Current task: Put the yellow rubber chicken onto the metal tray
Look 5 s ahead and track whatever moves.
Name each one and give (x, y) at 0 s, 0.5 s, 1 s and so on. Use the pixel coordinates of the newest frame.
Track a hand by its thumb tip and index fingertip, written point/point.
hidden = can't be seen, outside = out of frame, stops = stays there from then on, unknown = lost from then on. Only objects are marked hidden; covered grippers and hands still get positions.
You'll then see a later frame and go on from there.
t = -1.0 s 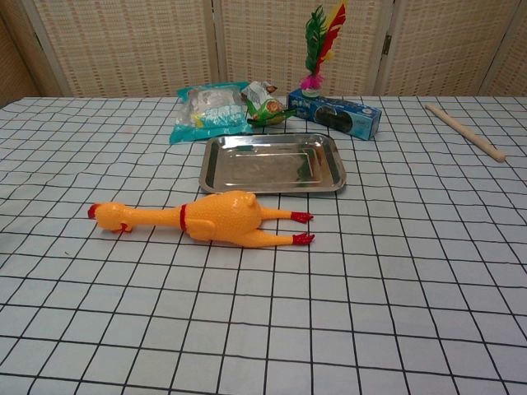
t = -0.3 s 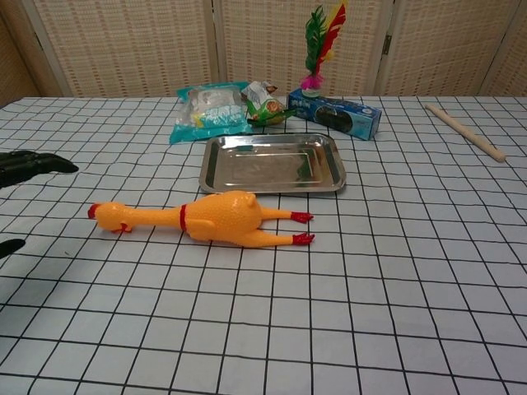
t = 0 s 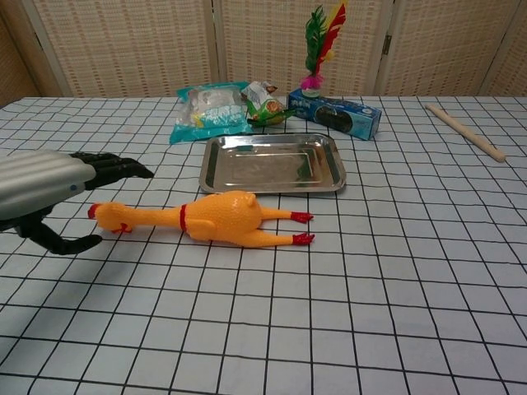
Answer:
yellow rubber chicken: (207, 220) (207, 220) (207, 220) (209, 207) (222, 197) (240, 174) (236, 155) (237, 155) (236, 155) (231, 147) (232, 141)
left robot hand: (101, 238)/(153, 175) (152, 242)/(200, 190) (169, 243)/(213, 193) (173, 210)/(195, 185) (181, 194)/(202, 172) (192, 174)/(213, 146) (184, 157)/(205, 129) (180, 154)/(200, 126) (174, 151)/(189, 126) (168, 143)/(183, 118) (167, 142)/(182, 116)
right robot hand: outside outside outside outside outside (409, 195)/(343, 88) (262, 210)/(228, 121) (241, 182)/(228, 119) (246, 189)/(228, 120) (253, 196)/(223, 112) (241, 173)/(228, 106)

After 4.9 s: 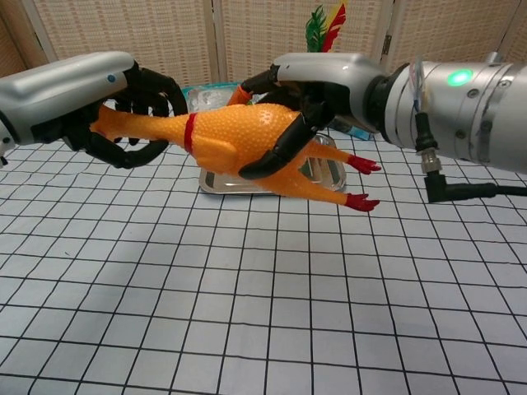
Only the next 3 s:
yellow rubber chicken: (231, 142) (235, 137) (230, 130) (242, 132) (258, 137) (281, 146) (282, 150)
left robot hand: (166, 142)/(182, 116) (168, 143)/(181, 117) (169, 134)/(179, 110) (197, 134)/(204, 114) (221, 142)/(225, 124) (245, 143)/(254, 107) (251, 137)/(264, 93)
right robot hand: (240, 173)/(228, 106) (249, 174)/(230, 103) (327, 151)/(287, 44) (491, 138)/(471, 34) outside outside outside

